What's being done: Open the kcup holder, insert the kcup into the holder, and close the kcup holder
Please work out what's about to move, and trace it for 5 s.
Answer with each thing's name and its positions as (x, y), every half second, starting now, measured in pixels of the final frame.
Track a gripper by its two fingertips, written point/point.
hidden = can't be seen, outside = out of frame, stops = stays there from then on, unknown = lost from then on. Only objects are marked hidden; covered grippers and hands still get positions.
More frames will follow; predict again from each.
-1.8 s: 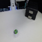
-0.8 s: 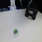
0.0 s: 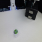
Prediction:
black k-cup holder drawer with grey handle: (32, 9) (32, 9) (32, 9) (32, 9) (32, 9) (32, 10) (32, 11) (31, 12) (31, 13) (31, 14) (31, 14)
robot gripper: (25, 5)/(31, 7) (28, 7)/(33, 9) (28, 10)/(34, 12) (29, 12)/(33, 13) (29, 12)/(33, 13) (28, 14)/(33, 15) (28, 16)/(33, 17) (27, 17)/(32, 19) (27, 19)/(32, 20) (26, 20)/(32, 22) (25, 21)/(31, 24)

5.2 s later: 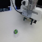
white k-cup with green lid: (16, 33) (16, 33) (16, 33) (16, 33) (16, 33) (16, 33) (17, 32) (18, 29) (21, 25) (25, 17) (28, 12)
robot gripper: (24, 21)/(31, 25) (20, 23)/(26, 28) (15, 24)/(21, 31) (15, 27)/(19, 33) (15, 30)/(17, 36) (15, 32)/(17, 38) (16, 31)/(18, 37) (17, 27)/(20, 33) (19, 22)/(23, 27) (22, 16)/(27, 19) (26, 12)/(31, 14)

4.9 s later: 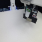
white k-cup with green lid: (28, 13) (31, 10) (32, 8) (32, 9) (32, 10) (32, 11) (32, 11) (31, 12) (31, 13) stops
robot gripper: (25, 12)/(30, 14) (28, 10)/(33, 11) (30, 8)/(35, 9) (30, 9)/(34, 10) (30, 9)/(34, 10) (30, 10)/(34, 10) (30, 11)/(34, 11) (30, 12)/(33, 12) (29, 13)/(34, 13) (29, 14)/(34, 13) (28, 15)/(35, 14)

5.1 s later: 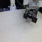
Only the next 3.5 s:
black k-cup holder drawer with grey handle: (31, 14) (31, 14) (31, 14) (31, 13) (31, 12) (32, 10) (32, 9) (32, 9)
robot gripper: (28, 15)/(35, 14) (27, 19)/(34, 19) (27, 21)/(33, 21) (28, 22)/(33, 20) (29, 20)/(33, 18) (30, 18)/(34, 16) (32, 15)/(35, 14) (34, 13)/(36, 11)

